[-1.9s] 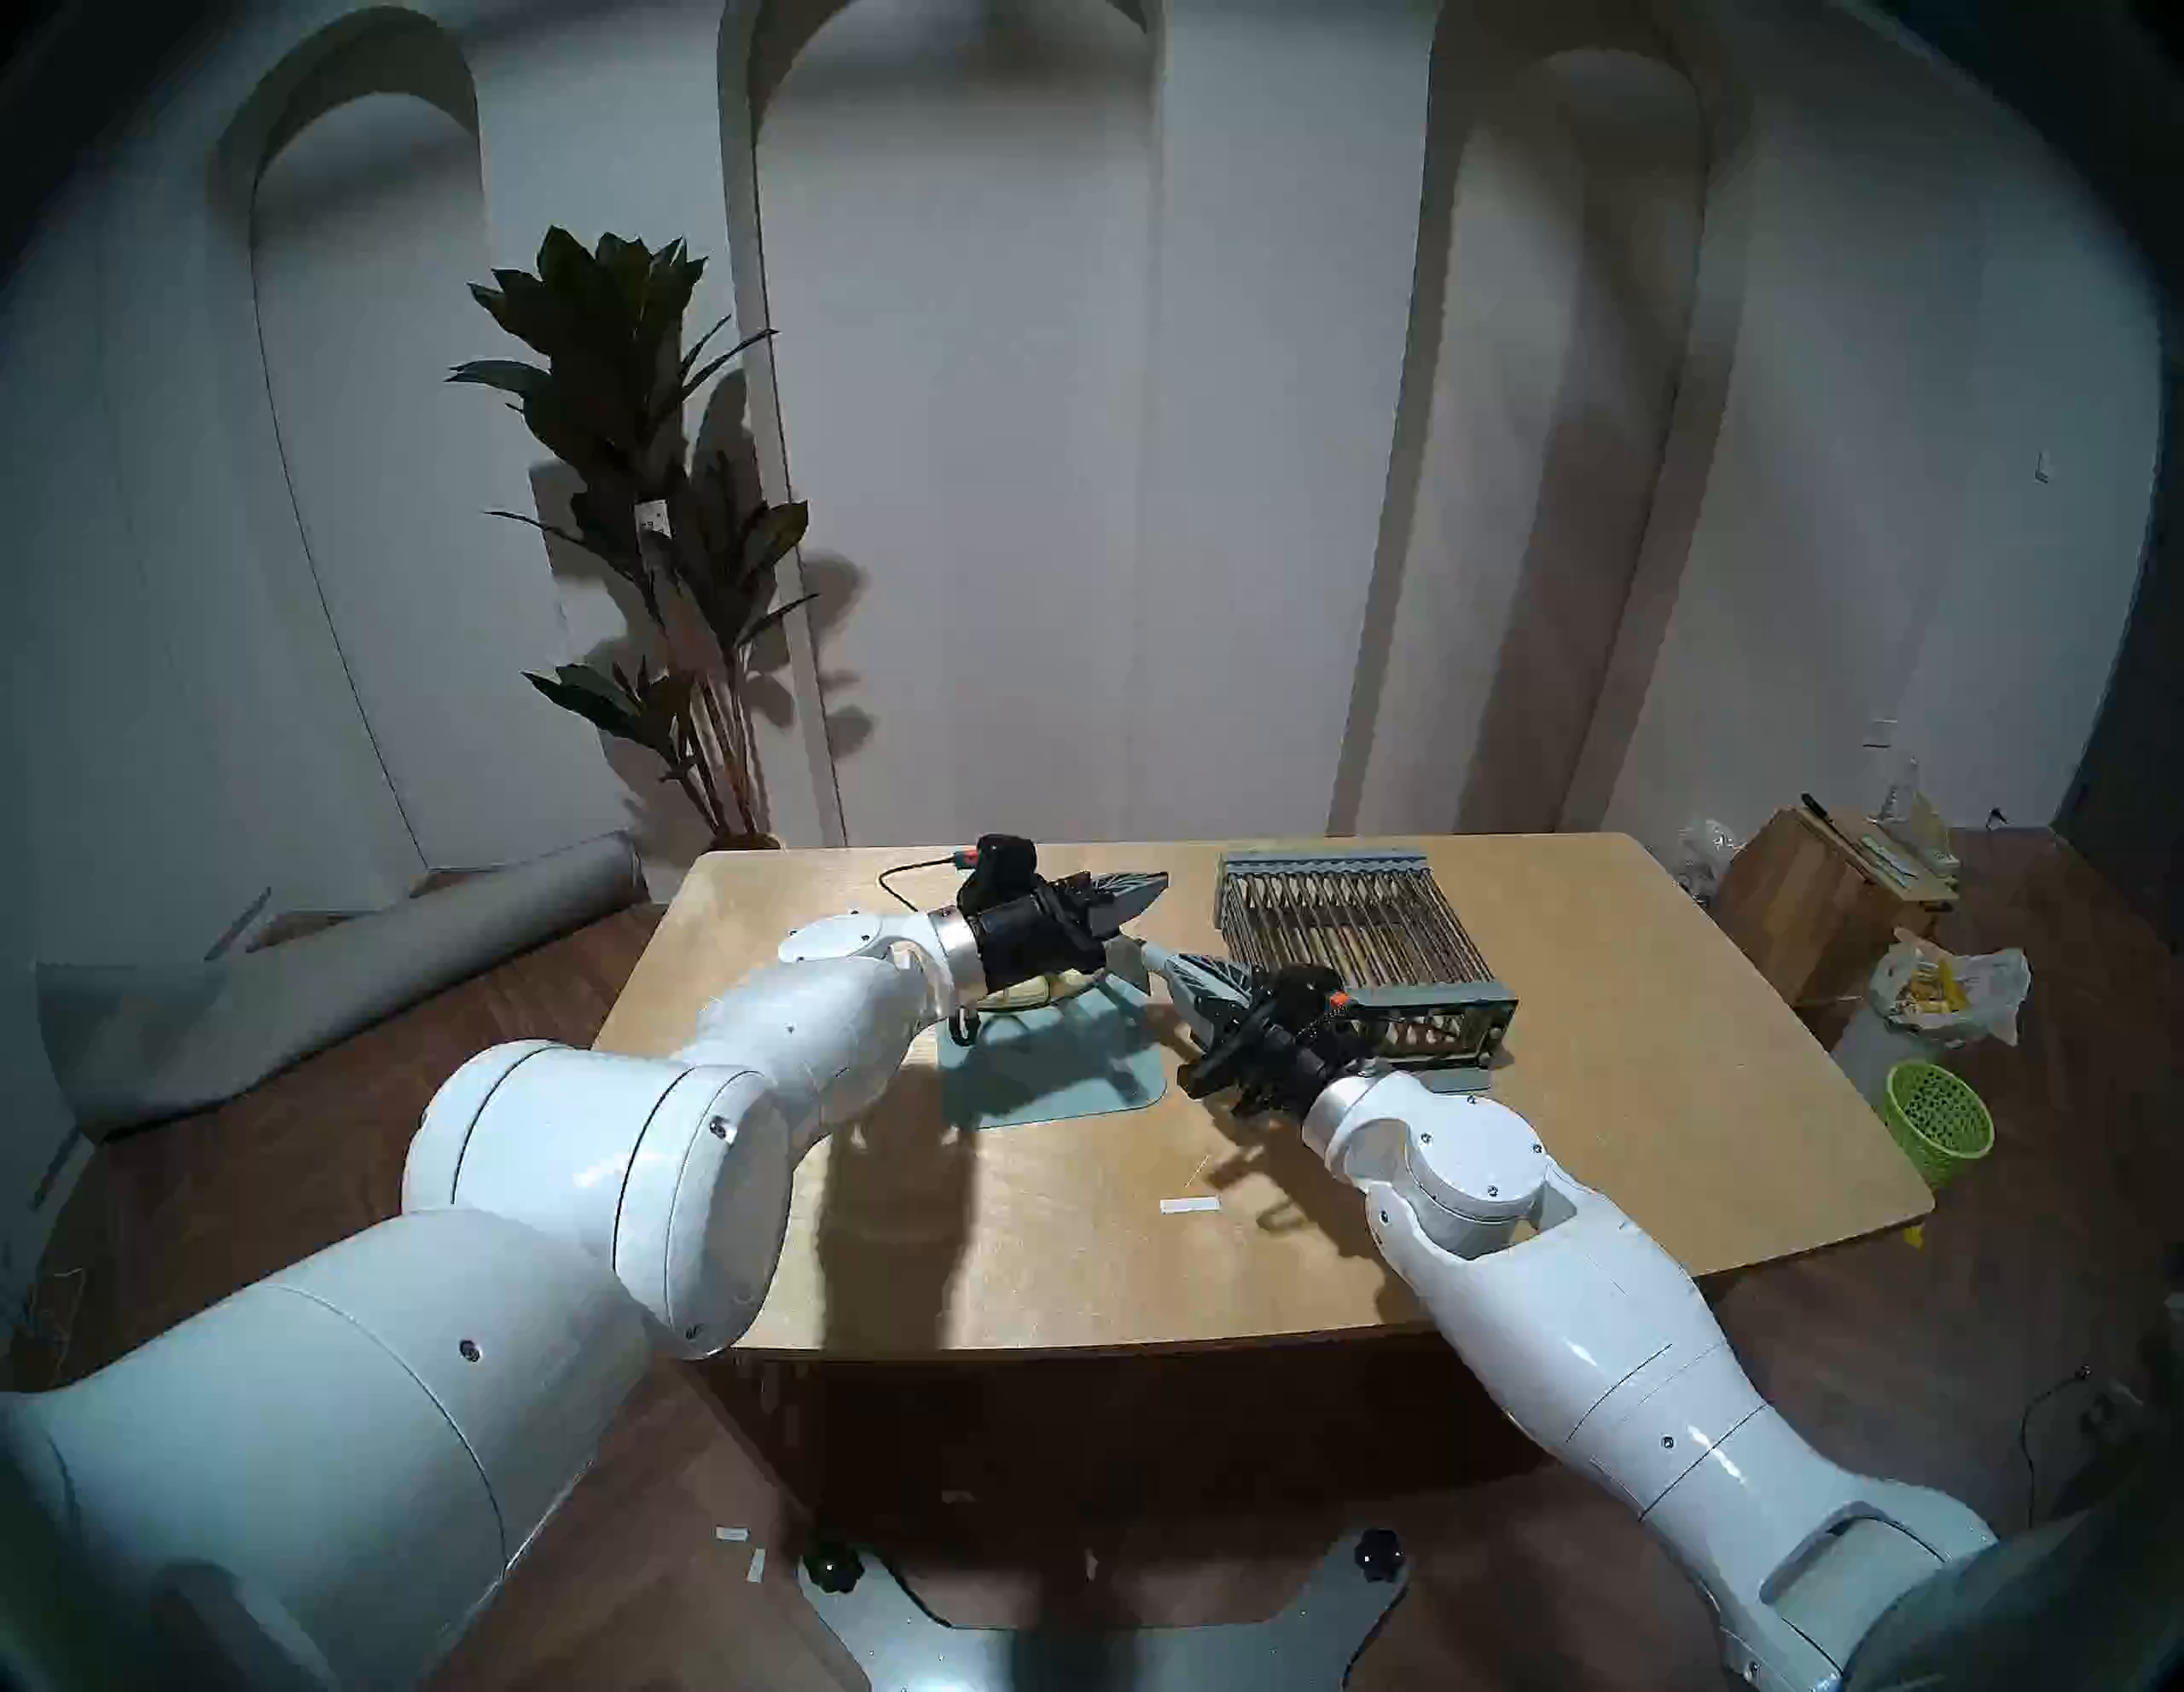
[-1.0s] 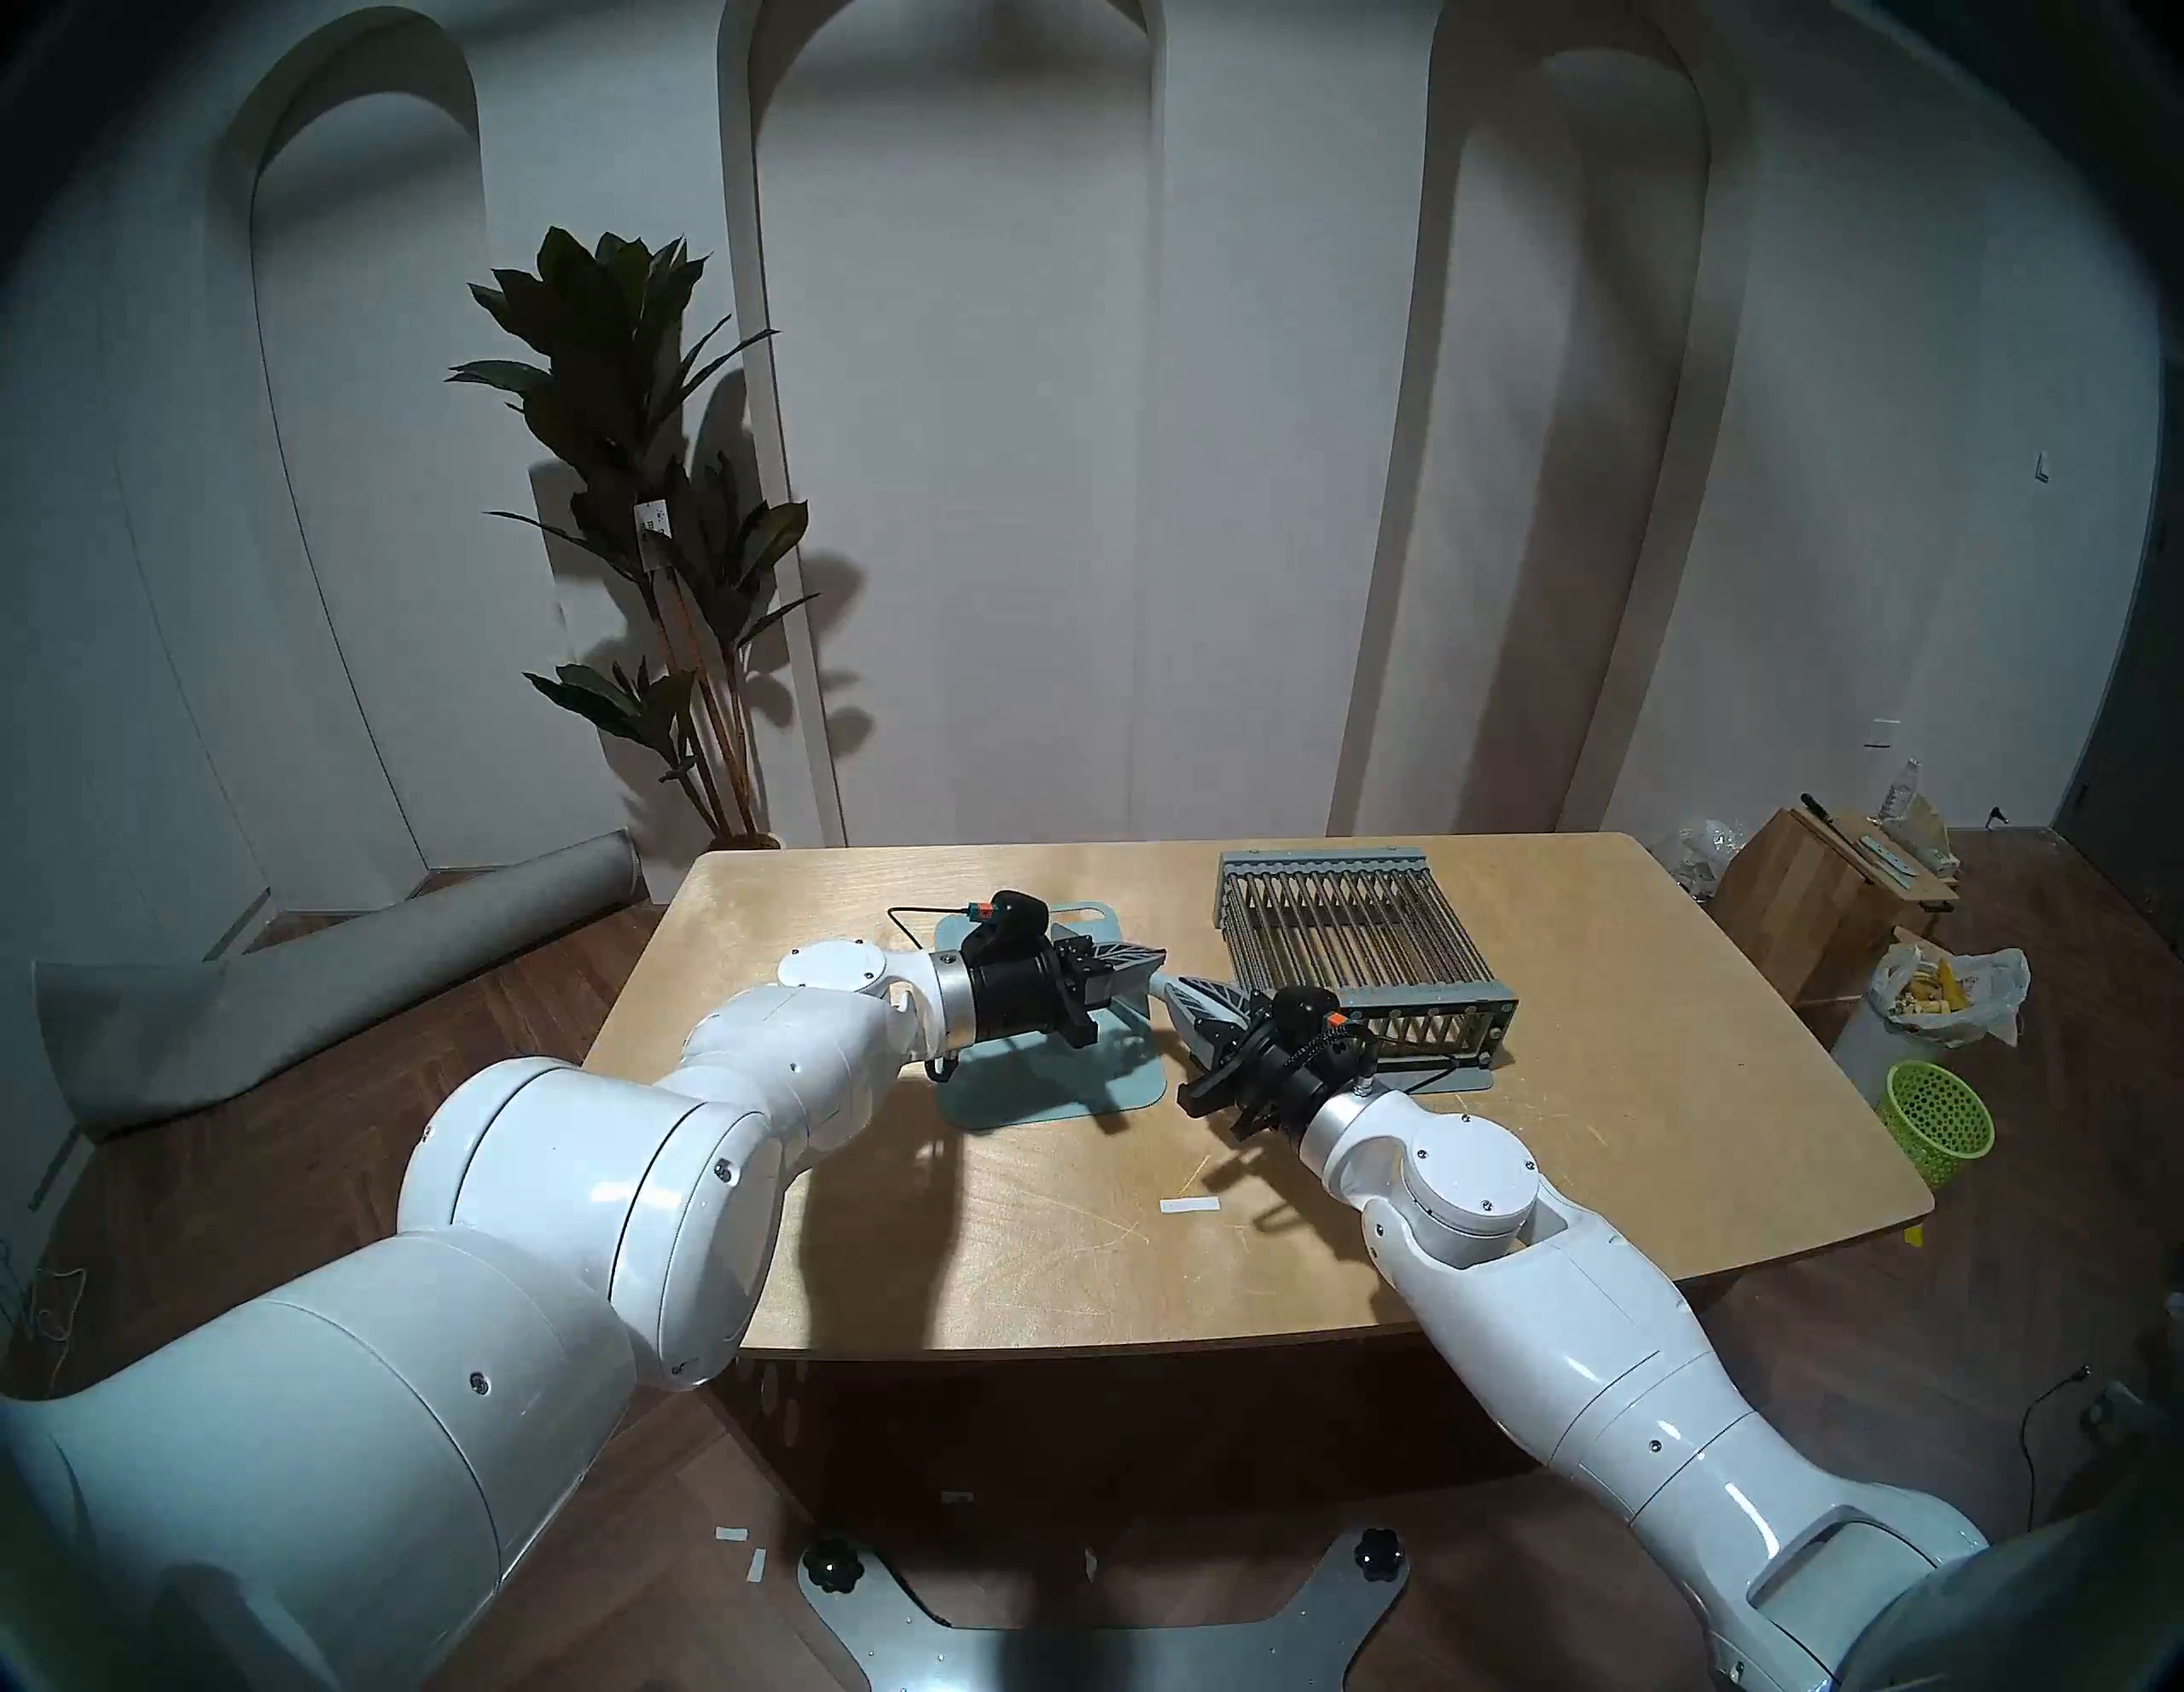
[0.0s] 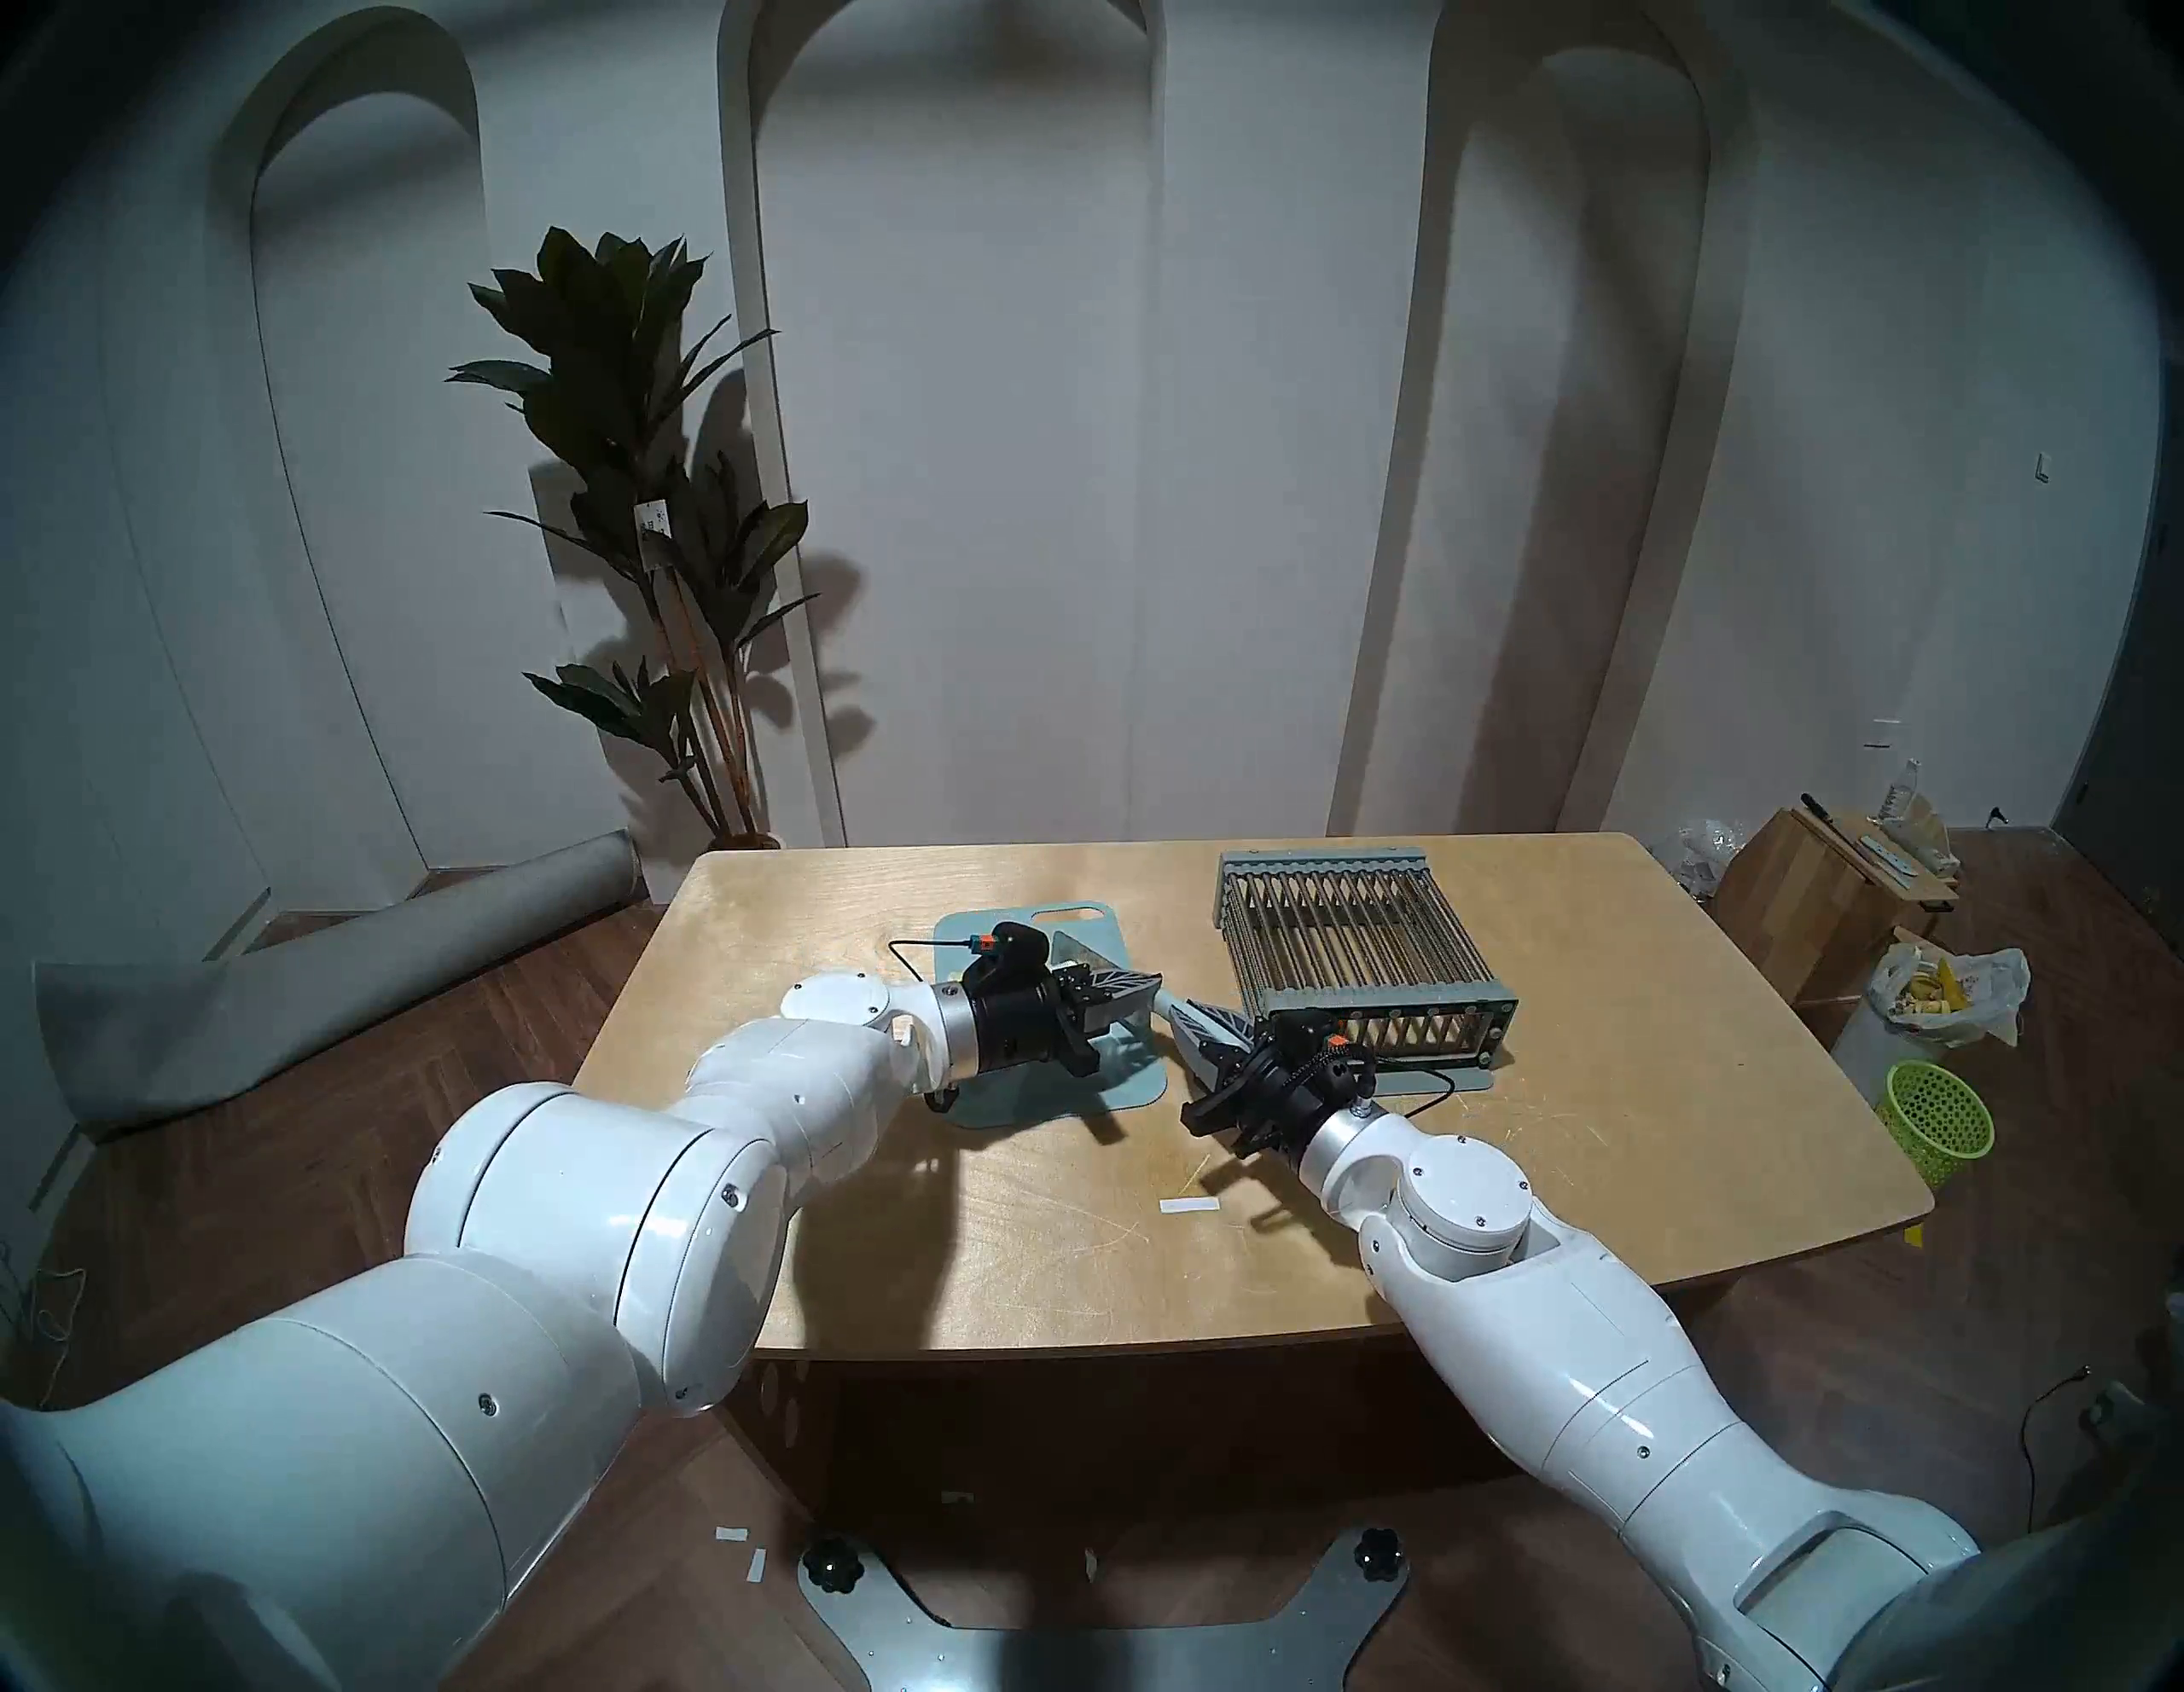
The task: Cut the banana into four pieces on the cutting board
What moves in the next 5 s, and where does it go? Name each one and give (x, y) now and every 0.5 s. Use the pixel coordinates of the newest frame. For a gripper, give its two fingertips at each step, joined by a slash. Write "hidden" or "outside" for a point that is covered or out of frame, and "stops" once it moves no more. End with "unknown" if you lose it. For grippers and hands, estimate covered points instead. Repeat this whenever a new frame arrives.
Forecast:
cleaver knife with light blue handle: (1126, 986) (1132, 994) (1143, 989) (1159, 970) (1164, 972) (1149, 962) (1142, 928) (1151, 870) (1170, 785) (1205, 662) (1263, 607)
robot's left gripper: (1157, 985)/(1158, 986) (1159, 995)/(1160, 997) (1155, 1008)/(1157, 1009) (1141, 1007)/(1142, 1008) (1125, 1009)/(1126, 1011) (1109, 1005)/(1111, 1006) (1110, 997)/(1111, 998) (1109, 933)/(1110, 934) (983, 715)/(985, 715) (916, 656)/(917, 656) (940, 630)/(942, 631)
robot's right gripper: (1189, 1010)/(1170, 1018) (1190, 1025)/(1172, 1032) (1200, 1023)/(1182, 1030) (1215, 989)/(1197, 993) (1225, 993)/(1207, 994) (1198, 990)/(1181, 991) (1188, 954)/(1170, 957) (1217, 888)/(1198, 892) (1236, 807)/(1215, 812) (1281, 692)/(1258, 698) (1345, 638)/(1320, 646)

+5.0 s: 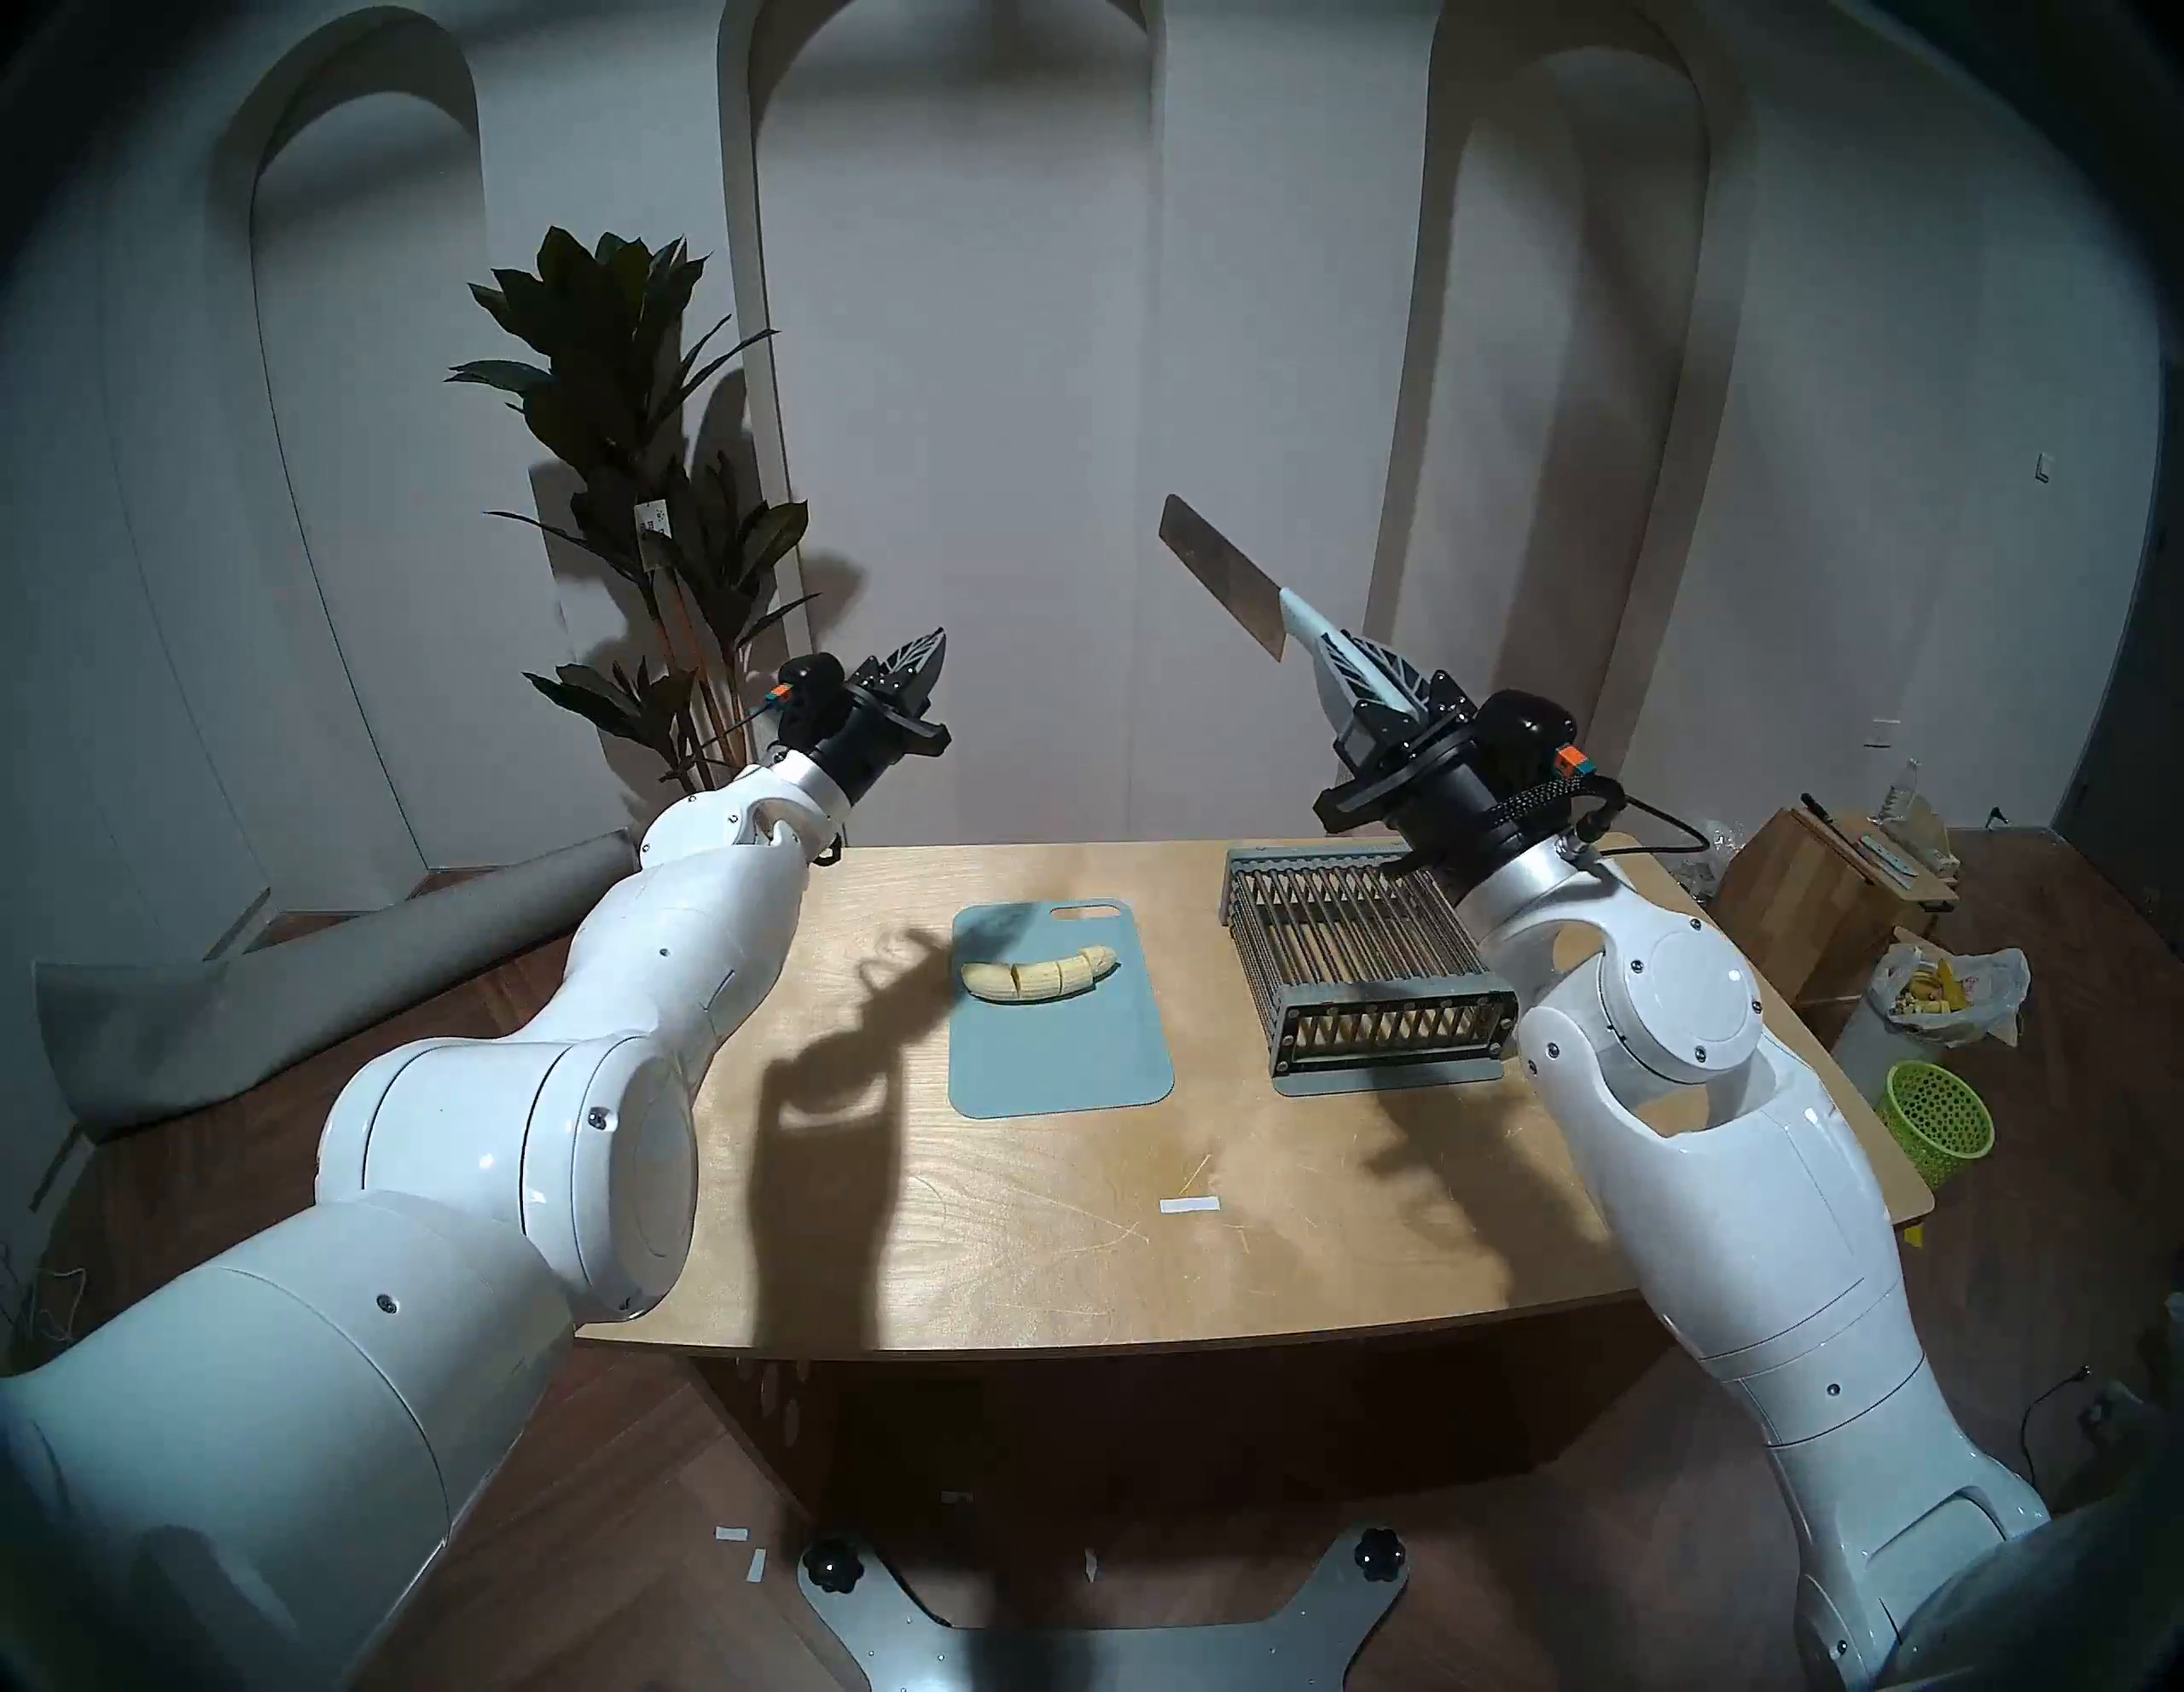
cleaver knife with light blue handle: (1263, 607) (1317, 590) (1365, 576) (1403, 604) (1437, 641) (1478, 679) (1525, 740) (1576, 784) (1573, 833) (1533, 886) (1487, 882)
robot's left gripper: (940, 630)/(942, 631) (926, 632)/(928, 632) (931, 621)/(933, 622) (882, 646)/(884, 646) (843, 654)/(845, 654) (830, 683)/(899, 691) (789, 676)/(866, 686) (783, 670)/(865, 681) (774, 677)/(859, 687) (750, 683)/(841, 691) (718, 698)/(815, 702)
robot's right gripper: (1345, 638)/(1320, 646) (1403, 629)/(1376, 638) (1456, 616)/(1427, 627) (1505, 628)/(1473, 641) (1530, 682)/(1498, 694) (1570, 722)/(1536, 734) (1610, 781)/(1578, 789) (1678, 814)/(1647, 817) (1680, 865)/(1651, 864) (1609, 909)/(1583, 905) (1541, 902)/(1518, 898)

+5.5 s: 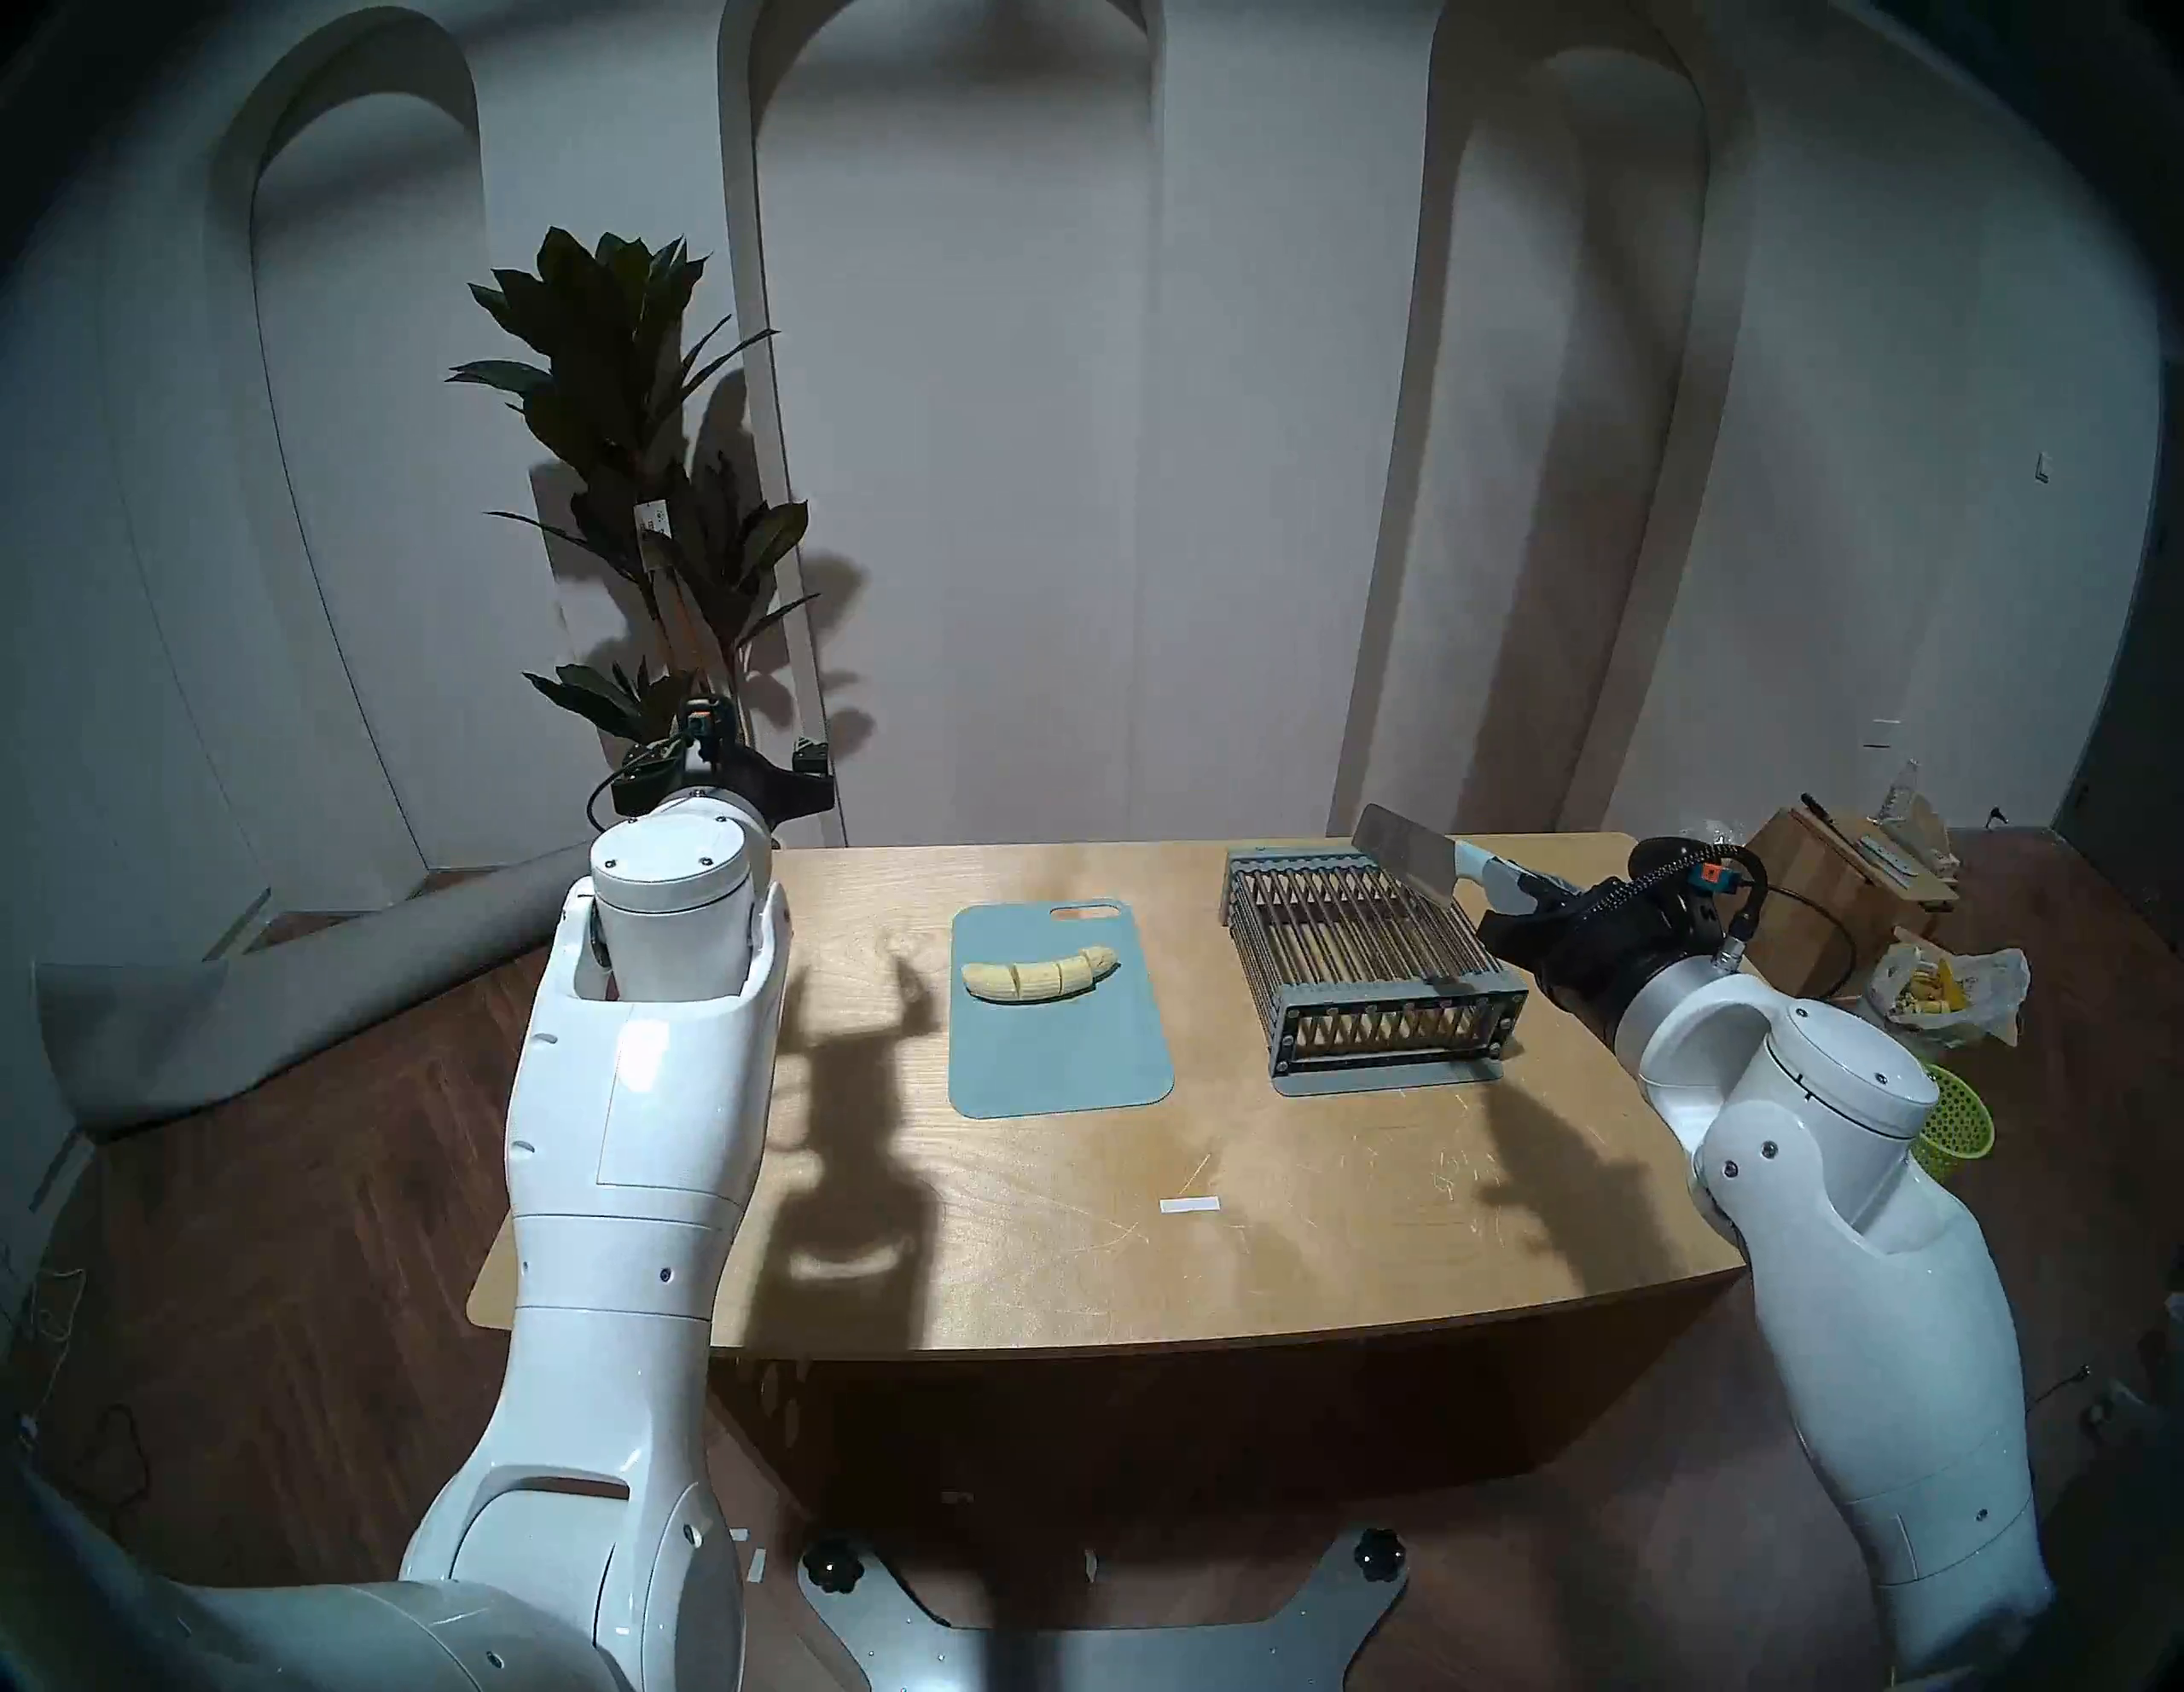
cleaver knife with light blue handle: (1440, 863) (1430, 870) (1421, 878) (1414, 891) (1422, 927) (1426, 947) (1428, 945) stops
robot's left gripper: (689, 740)/(791, 740) (700, 777)/(803, 781) (703, 806)/(799, 816) (701, 793)/(798, 804) (703, 809)/(800, 818) (690, 811)/(788, 818) (692, 822)/(790, 826) (707, 823)/(805, 826) stops
robot's right gripper: (1507, 873)/(1484, 868) (1487, 880)/(1465, 875) (1475, 869)/(1453, 864) (1478, 897)/(1456, 891) (1480, 945)/(1458, 940) (1485, 913)/(1427, 906) (1510, 880)/(1422, 872) (1523, 846)/(1430, 840) (1538, 736)/(1433, 744) (1597, 729)/(1473, 757) (1750, 786)/(1616, 795)

